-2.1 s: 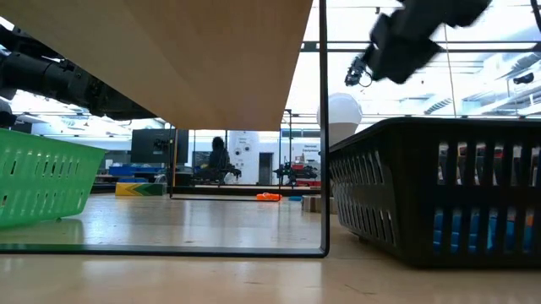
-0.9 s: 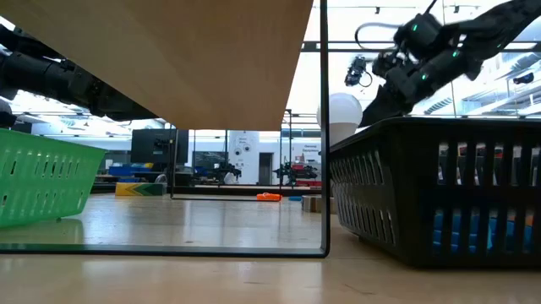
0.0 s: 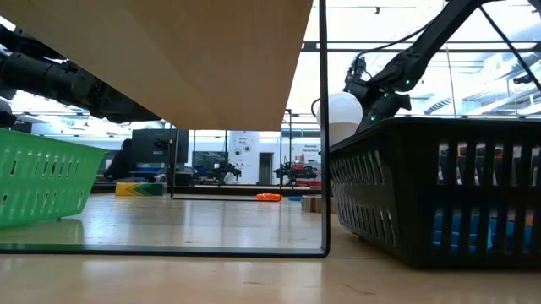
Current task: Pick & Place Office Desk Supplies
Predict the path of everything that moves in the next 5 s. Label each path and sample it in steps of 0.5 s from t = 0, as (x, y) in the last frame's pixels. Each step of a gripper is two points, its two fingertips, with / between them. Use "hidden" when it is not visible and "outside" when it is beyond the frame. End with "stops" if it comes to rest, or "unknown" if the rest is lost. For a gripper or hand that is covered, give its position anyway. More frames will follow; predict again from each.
orange rubber band: hidden hidden hidden hidden hidden hidden hidden (402, 106) (445, 74) (476, 81) (489, 115)
robot's right gripper: (332, 170)/(334, 173) (330, 185)/(331, 188) (333, 196)/(335, 197) (333, 199)/(333, 199) (334, 193)/(334, 193) (342, 162)/(342, 162) (349, 114)/(349, 114) (381, 97)/(381, 97) (451, 71)/(451, 71) (450, 53)/(450, 53) (462, 125)/(458, 128)

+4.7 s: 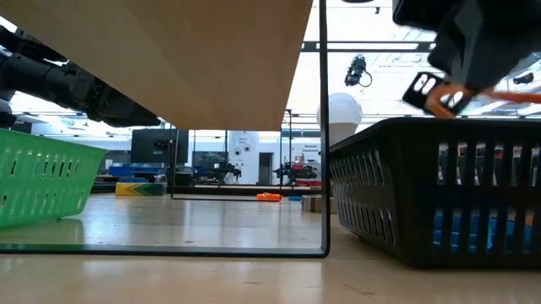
orange rubber band: (489, 100) (489, 126) (490, 152) (490, 162) (490, 162) (490, 162) (490, 162) (490, 162) (490, 162) (490, 162) (471, 174)
black plastic basket: (448, 189) (448, 189) (448, 189) (448, 189) (448, 189) (448, 189) (448, 189) (448, 189) (448, 189) (448, 189) (465, 192)
robot's right gripper: (470, 92)/(470, 92) (460, 123)/(444, 138) (422, 107)/(398, 135) (372, 114)/(368, 115) (343, 126)/(343, 124) (326, 151)/(327, 151) (313, 173)/(313, 172) (315, 178)/(314, 177) (311, 189)/(309, 187) (313, 196)/(310, 194) (315, 198)/(313, 197)

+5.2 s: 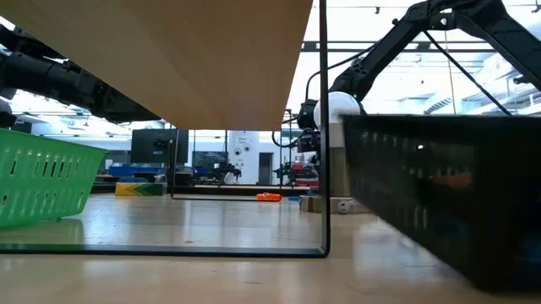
orange rubber band: (461, 180) hidden hidden hidden hidden (516, 221) stops
blue rubber band: hidden hidden hidden hidden hidden hidden hidden (314, 169) (298, 125) hidden hidden
black plastic basket: (473, 193) (476, 192) (466, 191) (458, 190) (454, 190) stops
robot's right gripper: (322, 200)/(322, 199) (322, 191)/(321, 191) (311, 188)/(306, 182) (310, 188)/(306, 186) (310, 200)/(305, 197) (312, 199)/(311, 199) (314, 199)/(314, 199) (307, 170)/(307, 170) (284, 114)/(284, 114) (260, 16)/(260, 16) outside

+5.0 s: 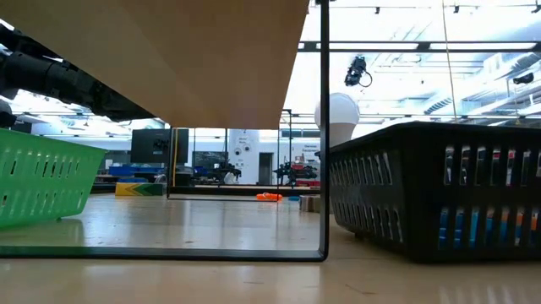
blue rubber band: hidden (344, 31) (407, 5) (427, 38) (461, 132) (462, 150) (472, 163) (489, 169) (498, 175) stops
robot's right gripper: outside (341, 8)/(341, 8) outside outside (453, 101)/(453, 101) (466, 89)/(438, 121) (449, 99)/(424, 125) (502, 126)/(469, 150) (498, 127)/(466, 149) (418, 157)/(412, 155) (390, 161)/(390, 154)

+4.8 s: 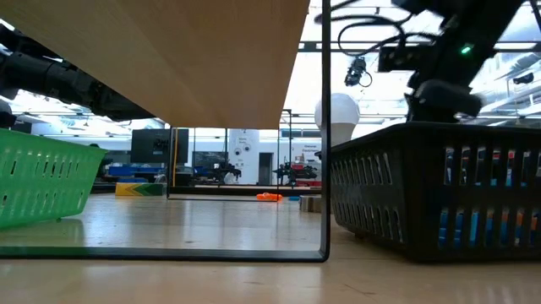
blue rubber band: (301, 198) (301, 198) (301, 198) (301, 198) (301, 198) (301, 198) (301, 198) (303, 190) (304, 155) (295, 112) hidden
robot's right gripper: (401, 154)/(400, 148) (358, 166)/(358, 161) (324, 162)/(325, 163) (312, 184)/(313, 185) (311, 189)/(311, 189) (313, 200)/(313, 199) (311, 200)/(311, 200) (313, 188)/(313, 188) (312, 155)/(312, 155) (291, 92)/(291, 92) (278, 44)/(278, 44)

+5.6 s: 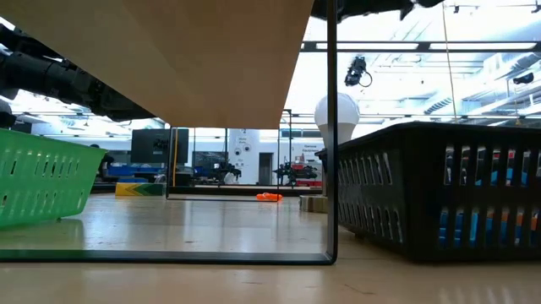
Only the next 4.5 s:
blue rubber band: hidden (354, 36) (391, 30) (440, 30) (469, 105) (480, 159) (479, 168) (478, 176) stops
robot's left gripper: (160, 121)/(157, 114) (160, 121)/(157, 114) (160, 122)/(157, 115) (160, 122)/(157, 116) (159, 123)/(157, 117) (159, 123)/(157, 117) (160, 122)/(157, 116) (161, 120)/(158, 114) (164, 111)/(160, 103) (167, 91)/(164, 82)
robot's right gripper: (294, 6)/(294, 6) (349, 25)/(349, 25) (385, 36)/(385, 36) (437, 33)/(437, 33) (459, 115)/(459, 115) (480, 138)/(473, 144) (490, 134)/(465, 154) (463, 89)/(437, 115) (348, 52)/(339, 61) (306, 19)/(306, 25)

